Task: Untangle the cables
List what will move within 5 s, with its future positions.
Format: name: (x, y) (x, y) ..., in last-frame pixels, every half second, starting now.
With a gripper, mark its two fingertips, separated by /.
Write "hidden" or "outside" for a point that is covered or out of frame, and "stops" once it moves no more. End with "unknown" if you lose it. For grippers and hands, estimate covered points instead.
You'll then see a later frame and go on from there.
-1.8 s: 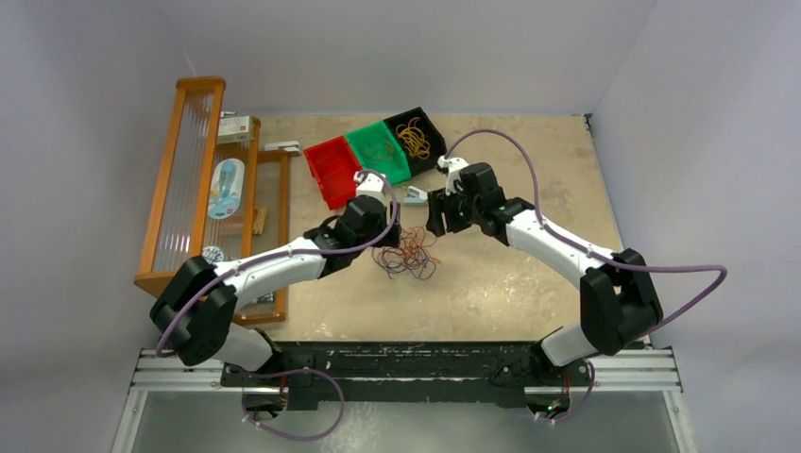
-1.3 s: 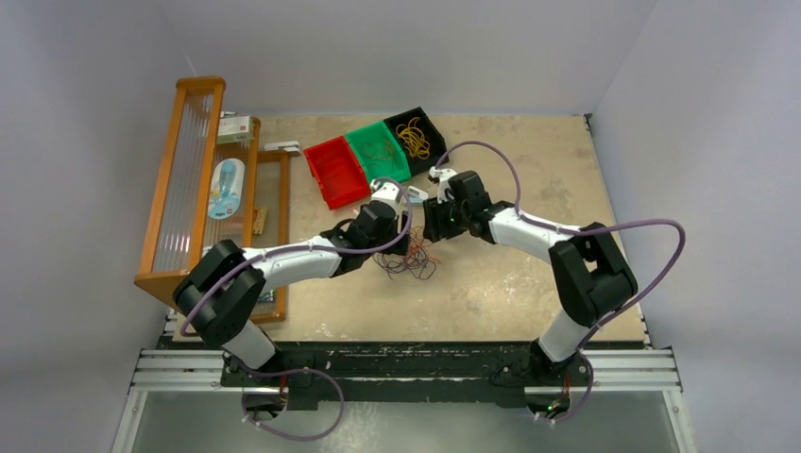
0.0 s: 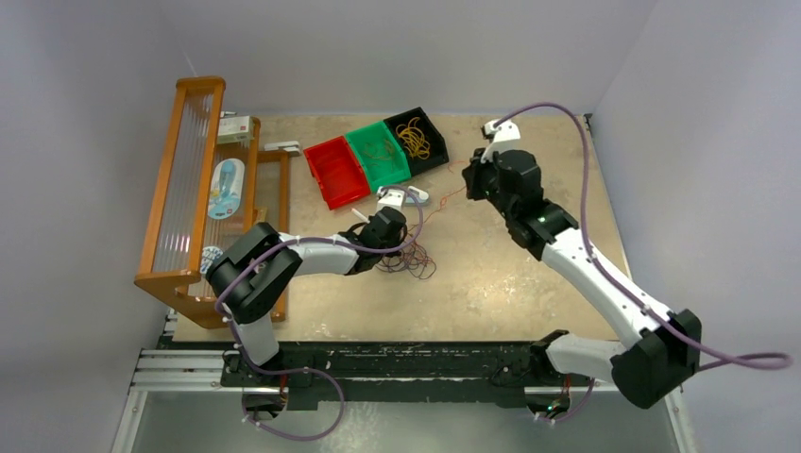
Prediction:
long orange cable: (419, 243) (445, 219) (472, 202) (491, 204) (509, 208) (501, 218) (475, 228) stops
robot's left gripper: (393, 240)/(395, 241) (396, 240)/(398, 240) (395, 240)/(401, 241) (396, 240)/(398, 240) (396, 240)/(398, 240) (377, 241)/(379, 242) (368, 246)/(369, 246) stops
robot's right gripper: (465, 170)/(465, 170) (536, 140)/(536, 140) (589, 120)/(589, 120) (645, 106)/(645, 106) (672, 110)/(672, 110) (587, 138)/(587, 138) (580, 162)/(585, 165) (569, 152)/(590, 163) (468, 220)/(488, 226) (455, 226)/(470, 231) (456, 228)/(457, 228)

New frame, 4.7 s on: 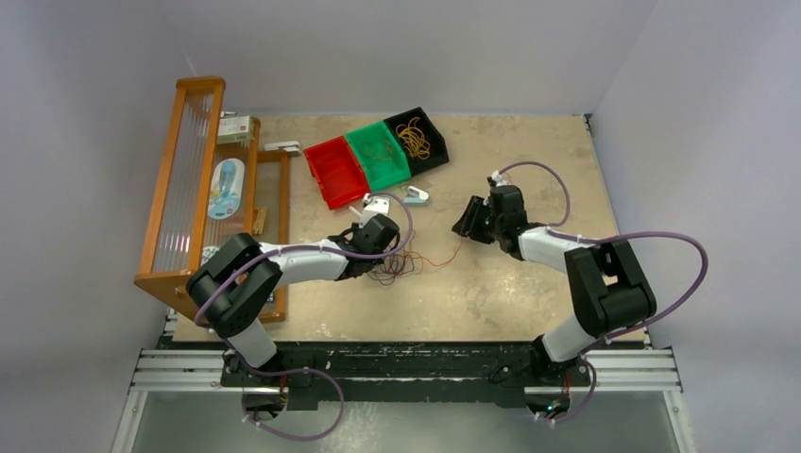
long orange cable: (473, 226) (473, 226) (482, 204) (525, 191) (545, 184) (568, 176) (602, 173) (609, 171) (579, 157) (542, 157) (508, 169)
purple cable: (394, 263) (394, 263) (409, 237) (447, 217) (462, 212) (483, 208) (515, 210) (524, 202) (488, 167) (468, 178) (460, 194)
dark cable: (387, 259) (387, 259) (392, 243) (394, 235) (398, 232) (402, 228) (404, 230) (397, 245) (395, 262) (394, 269) (394, 270)
thin orange cable: (393, 254) (393, 254) (398, 237) (396, 230) (394, 229) (392, 226) (394, 223) (387, 235) (392, 250) (395, 256) (394, 256)
robot's left gripper: (369, 247)/(371, 248) (372, 247)/(375, 247) (379, 240)/(380, 240) (380, 237)/(382, 238) (380, 237)/(381, 237) (372, 236)/(373, 236) (365, 234)/(367, 234) (362, 233)/(364, 233) (379, 249)/(383, 250) (367, 229)/(393, 234) (405, 202)/(429, 215)
robot's right gripper: (454, 228)/(464, 231) (459, 222)/(459, 222) (515, 166)/(515, 166) (568, 141)/(568, 141) (608, 137)/(608, 137) (655, 129)/(655, 129) (693, 128)/(693, 128) (751, 123)/(751, 123) (653, 98)/(653, 98) (535, 120)/(535, 120) (507, 126)/(507, 126)

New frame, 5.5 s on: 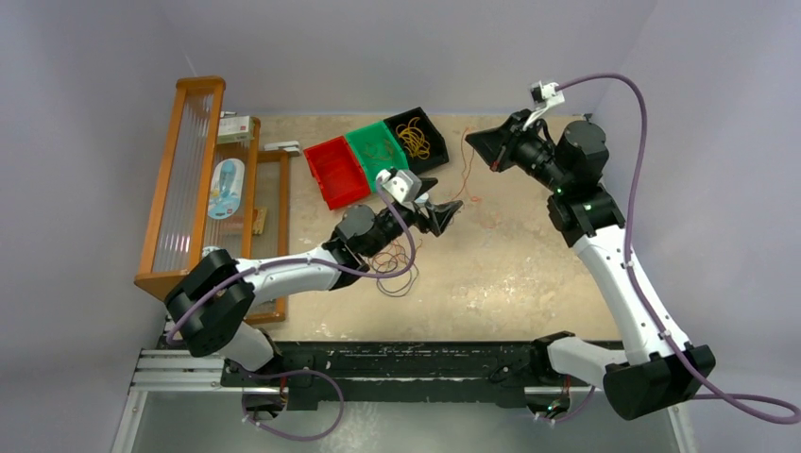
long orange cable: (472, 181) (484, 167) (496, 153) (514, 138) (521, 158) (521, 171) (527, 181) (522, 185) (502, 187) (495, 191) (473, 201)
purple cable: (451, 210) (451, 227) (452, 244) (451, 263) (452, 275) (453, 280) (452, 278) (440, 274) (416, 272) (403, 272) (400, 272)
robot's left gripper: (438, 180)/(461, 201) (457, 186)/(473, 202) (462, 209)/(467, 214) (448, 241)/(450, 244) (436, 253)/(438, 255) (436, 231)/(450, 242) (438, 263)/(455, 280) (436, 267)/(440, 272) (408, 246)/(414, 250) (374, 230)/(395, 235) (365, 220)/(386, 223)
robot's right gripper: (468, 135)/(468, 135) (461, 137)/(461, 137) (473, 115)/(473, 115) (540, 61)/(540, 61) (573, 56)/(573, 56) (536, 111)/(536, 111) (551, 129)/(551, 129) (544, 130)/(544, 130) (517, 130)/(517, 130) (507, 135)/(507, 135) (482, 143)/(482, 143)

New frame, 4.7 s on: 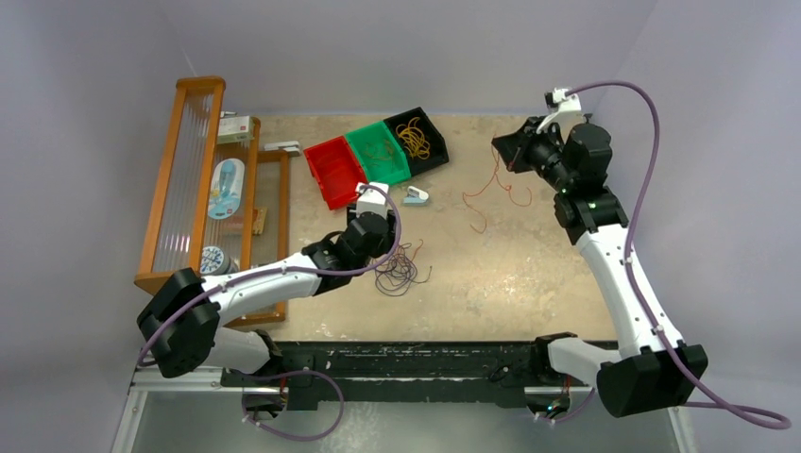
long orange cable: (494, 191) (453, 209) (478, 205) (472, 211) (467, 216) (475, 221) (478, 223) (478, 223) (478, 223) (474, 224) (474, 204)
robot's left gripper: (370, 225)/(391, 229) (362, 219)/(384, 221) (361, 219)/(383, 222) (361, 220)/(383, 222) (361, 220)/(383, 223) (361, 221)/(383, 223) (360, 222)/(382, 224) (360, 222)/(382, 224) (360, 222)/(382, 224) (360, 222)/(382, 224) (349, 218)/(371, 218)
robot's right gripper: (495, 139)/(495, 139) (490, 154)/(490, 154) (530, 182)/(530, 182) (503, 195)/(504, 196) (488, 203)/(508, 209) (476, 193)/(509, 196) (473, 198)/(506, 202) (470, 211)/(502, 222) (471, 219)/(501, 227) (484, 220)/(487, 221) (488, 196)/(488, 196)

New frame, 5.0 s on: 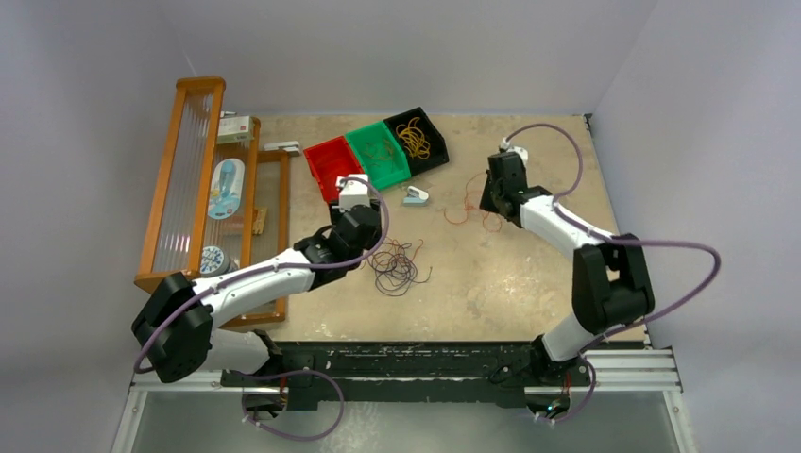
long orange cable: (476, 209) (454, 133) (407, 122) (378, 137) (371, 146) (373, 154) stops
robot's left gripper: (352, 219)/(373, 219) (312, 212)/(333, 205) (289, 214)/(310, 205) (271, 209)/(294, 200) (270, 210)/(294, 201) (270, 210)/(294, 201) (271, 210)/(295, 201) (281, 209)/(304, 202) stops
robot's right gripper: (488, 202)/(488, 202) (466, 138)/(466, 138) (416, 118)/(416, 118) (388, 135)/(388, 135) (373, 147)/(373, 147) (368, 156)/(376, 152) (373, 125)/(388, 119) (371, 129)/(379, 126) (369, 123)/(373, 121) (367, 127)/(368, 126) (369, 139)/(370, 139)

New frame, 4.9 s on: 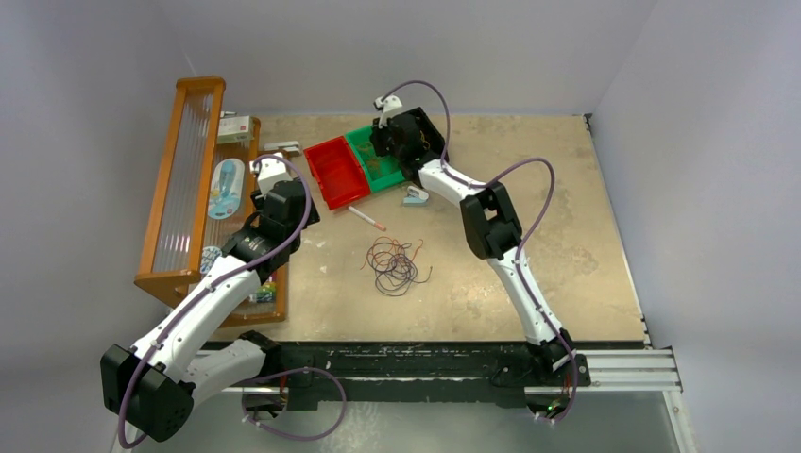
thin orange cable: (393, 252) (393, 252) (393, 252) (393, 252) (393, 252) (393, 252) (393, 252) (394, 252) (397, 251) (411, 243) (429, 233)
robot's left gripper: (283, 210)/(306, 203) (283, 210)/(306, 203) (287, 209)/(316, 201) (315, 211)/(344, 207) (355, 229)/(383, 231) (372, 239)/(398, 244) (375, 242)/(400, 247) (374, 244)/(400, 249) (373, 252)/(397, 258) stops
robot's right gripper: (370, 138)/(370, 138) (369, 146)/(369, 146) (369, 115)/(377, 111) (406, 141)/(419, 136) (426, 207)/(441, 204) (418, 241)/(433, 238) (416, 243)/(426, 241) (418, 240)/(419, 240) (421, 234)/(421, 234) (457, 191)/(457, 191) (514, 159)/(514, 159)

